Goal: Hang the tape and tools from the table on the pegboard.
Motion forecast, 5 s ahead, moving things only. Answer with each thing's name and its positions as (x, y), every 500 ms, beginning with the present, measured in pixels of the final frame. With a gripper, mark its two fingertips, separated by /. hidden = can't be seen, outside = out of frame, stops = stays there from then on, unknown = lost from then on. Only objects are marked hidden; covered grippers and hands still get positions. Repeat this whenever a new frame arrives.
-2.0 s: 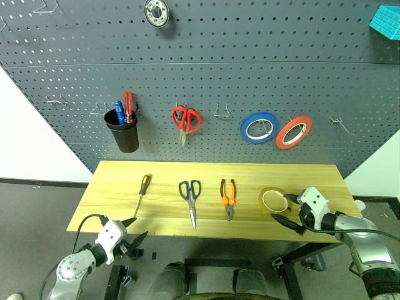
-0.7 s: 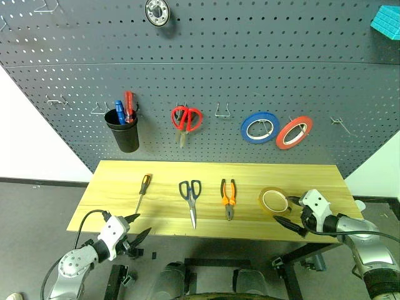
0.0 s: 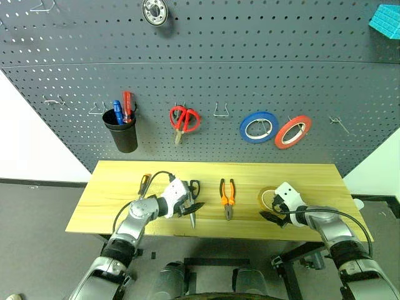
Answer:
yellow tape roll: (273, 200) (268, 197) (283, 191) (299, 185) (314, 159) (325, 130) (324, 124) (316, 124) (308, 124) (308, 121) (302, 116)
orange-handled pliers: (227, 199) (223, 198) (223, 198) (223, 198) (222, 197) (222, 197) (221, 197) (220, 197) (217, 196) (215, 195) (211, 192)
blue-handled scissors: (191, 200) (187, 201) (187, 201) (187, 201) (186, 201) (186, 201) (185, 201) (184, 201) (180, 201) (178, 200) (175, 198)
black and orange screwdriver: (141, 196) (136, 199) (136, 199) (136, 199) (135, 199) (135, 199) (134, 200) (132, 201) (128, 202) (126, 202) (123, 202)
left gripper: (196, 188)/(205, 203) (209, 196)/(216, 212) (220, 173)/(229, 190) (231, 149)/(241, 168) (235, 147)/(245, 165) (234, 145)/(244, 164) (228, 145)/(240, 162) (218, 146)/(230, 162) (197, 156)/(209, 168) (163, 179)/(174, 192) (151, 189)/(162, 200)
right gripper: (259, 212)/(273, 197) (257, 212)/(265, 197) (275, 204)/(283, 197) (293, 196)/(301, 196) (305, 169)/(313, 172) (314, 141)/(323, 143) (303, 148)/(312, 145) (282, 172)/(291, 159) (246, 194)/(255, 176) (213, 194)/(220, 178) (204, 194)/(214, 186)

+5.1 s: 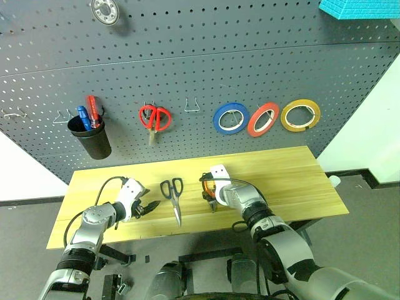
yellow tape roll: (301, 115) (299, 113) (296, 112) (298, 113) (302, 113) (306, 111) (317, 108) (322, 107) (320, 107) (320, 106) (325, 108)
orange-handled pliers: (211, 192) (211, 188) (207, 177) (191, 136) (183, 78) (182, 56) (184, 58) (191, 56) (195, 64) (199, 78) (206, 82)
blue-handled scissors: (174, 197) (172, 197) (171, 197) (171, 197) (172, 196) (172, 194) (175, 190) (176, 188) stops
black and orange screwdriver: (123, 202) (120, 203) (119, 203) (119, 202) (119, 200) (119, 198) (121, 192) (123, 189) stops
left gripper: (150, 190)/(161, 201) (152, 188)/(162, 200) (147, 178)/(159, 187) (131, 148)/(148, 156) (123, 133)/(142, 141) (125, 135)/(144, 143) (125, 141)/(145, 148) (124, 142)/(145, 149) (125, 139)/(146, 146) (124, 139)/(146, 146) (136, 154)/(156, 158)
right gripper: (203, 194)/(215, 187) (208, 193)/(215, 189) (207, 184)/(213, 179) (193, 148)/(202, 135) (179, 93)/(195, 80) (174, 70)/(194, 62) (176, 72)/(195, 64) (183, 69)/(202, 61) (185, 72)/(205, 64) (187, 83)/(211, 64) (204, 135)/(220, 107)

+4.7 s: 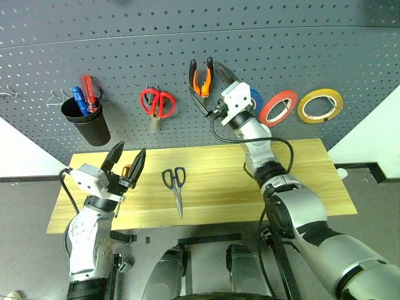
yellow tape roll: (320, 106) (328, 109) (329, 110) (328, 110) (329, 111) (327, 111) (328, 111) (327, 111) (322, 109) (309, 105) (288, 100)
orange-handled pliers: (202, 82) (209, 82) (212, 82) (212, 83) (213, 84) (212, 84) (213, 84) (213, 84) (209, 84) (196, 85) (177, 88)
blue-handled scissors: (176, 188) (180, 187) (181, 186) (181, 186) (177, 186) (177, 183) (185, 185) (188, 187) (186, 187) (180, 189) (171, 193)
black and orange screwdriver: (123, 189) (127, 187) (128, 186) (128, 186) (130, 186) (129, 186) (130, 186) (129, 186) (126, 188) (118, 193) (106, 202)
left gripper: (124, 141)/(145, 148) (144, 162)/(164, 166) (162, 173)/(181, 175) (169, 179)/(186, 181) (172, 185)/(181, 185) (174, 184)/(180, 184) (168, 179)/(172, 182) (172, 173)/(169, 181) (176, 176)/(172, 186) (173, 180)/(171, 192) (163, 186)/(161, 198)
right gripper: (189, 86)/(215, 61) (214, 167)/(223, 138) (228, 207)/(230, 176) (231, 212)/(234, 183) (230, 211)/(233, 183) (224, 204)/(228, 174) (220, 189)/(227, 160) (218, 185)/(227, 157) (219, 187)/(229, 160) (221, 188)/(233, 162) (226, 187)/(240, 163)

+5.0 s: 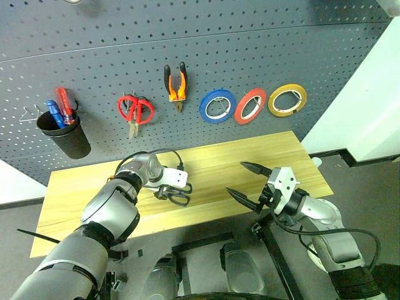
yellow tape roll: (288, 100) (280, 101) (276, 102) (275, 104) (278, 106) (284, 108) (294, 111) (301, 113) stops
orange-handled pliers: (177, 88) (171, 90) (168, 93) (169, 94) (172, 95) (179, 95) (188, 95) (194, 95) stops
blue-handled scissors: (171, 193) (168, 194) (165, 200) (167, 202) (168, 199) (163, 183) (155, 165) (136, 139) (134, 127) (138, 125) (152, 127)
black and orange screwdriver: (106, 202) (103, 207) (102, 210) (102, 210) (104, 208) (111, 204) (117, 200) (121, 198) stops
left gripper: (163, 186)/(161, 198) (158, 190)/(156, 199) (154, 196)/(153, 201) (157, 199)/(156, 202) (158, 197)/(158, 201) (155, 186)/(157, 190) (149, 173)/(153, 177) (136, 150)/(141, 154) (133, 138)/(139, 141) (134, 137)/(143, 141) (115, 164)/(131, 168)
right gripper: (226, 187)/(240, 163) (226, 186)/(240, 161) (225, 184)/(240, 160) (224, 193)/(236, 167) (225, 202)/(233, 174) (225, 194)/(230, 165) (226, 188)/(228, 158) (224, 182)/(225, 150) (221, 178)/(224, 146) (220, 181)/(224, 149) (216, 190)/(220, 160)

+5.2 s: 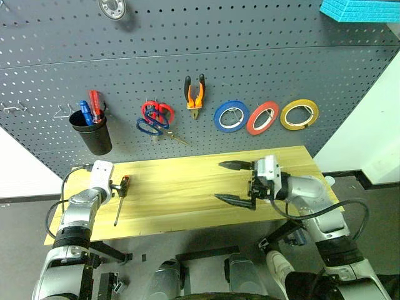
yellow tape roll: (299, 114) (304, 116) (305, 116) (306, 116) (307, 113) (308, 111) (309, 109) (309, 110) (308, 111) (308, 112) (305, 114)
orange-handled pliers: (195, 97) (199, 97) (199, 97) (200, 96) (200, 94) (199, 90) (198, 88) (199, 89) (199, 90) (199, 91) (198, 95)
blue-handled scissors: (159, 127) (155, 126) (148, 122) (148, 123) (148, 121) (146, 119) (143, 117) (145, 118) (147, 118) (152, 121) (152, 123)
black and orange screwdriver: (121, 199) (124, 197) (123, 197) (122, 196) (121, 195) (120, 193) (118, 191) (96, 145) (74, 100) (60, 71) (77, 90)
left gripper: (105, 177)/(125, 182) (113, 188)/(130, 193) (114, 191)/(127, 195) (118, 190)/(127, 192) (119, 189)/(126, 190) (117, 189)/(124, 190) (116, 186)/(122, 187) (94, 141)/(101, 142) (71, 95)/(80, 97) (57, 65)/(68, 68) (84, 112)/(98, 118)
right gripper: (214, 195)/(218, 164) (214, 206)/(219, 176) (219, 209)/(224, 180) (220, 210)/(226, 181) (221, 211)/(228, 181) (223, 212)/(229, 182) (221, 206)/(229, 174) (217, 191)/(223, 159) (212, 176)/(217, 144) (209, 164)/(214, 133) (224, 177)/(231, 149)

